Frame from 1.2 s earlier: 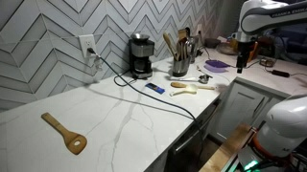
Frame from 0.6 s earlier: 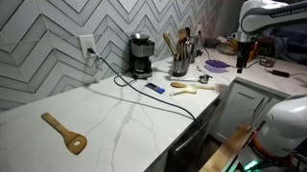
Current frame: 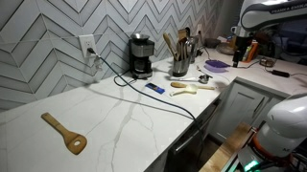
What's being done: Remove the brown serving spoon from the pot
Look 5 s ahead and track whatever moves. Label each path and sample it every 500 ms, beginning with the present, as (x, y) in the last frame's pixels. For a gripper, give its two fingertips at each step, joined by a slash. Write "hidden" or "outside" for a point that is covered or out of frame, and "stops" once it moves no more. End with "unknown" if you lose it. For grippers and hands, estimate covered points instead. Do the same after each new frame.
gripper: (239, 61)/(235, 67) (229, 47)/(225, 52) (212, 31)/(209, 38) (195, 24)/(194, 35) (193, 24)/(193, 35) (186, 23)/(186, 35) (181, 29)/(183, 40) (181, 33)/(183, 41) (180, 34)/(182, 41) (181, 36)/(181, 37) (181, 34)/(182, 36)

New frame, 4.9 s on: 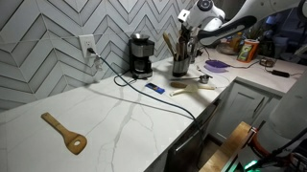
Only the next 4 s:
brown serving spoon: (182, 52) (184, 45) (186, 37) (191, 37) (195, 49) (197, 64) (196, 63) stops
gripper: (181, 35)/(182, 37) (183, 28)/(183, 29) (188, 18)/(188, 20) (193, 8)/(194, 10) (196, 4)/(196, 7) (196, 12)/(196, 14) (198, 23)/(199, 26) (203, 30)/(205, 37) (206, 38)/(208, 44)

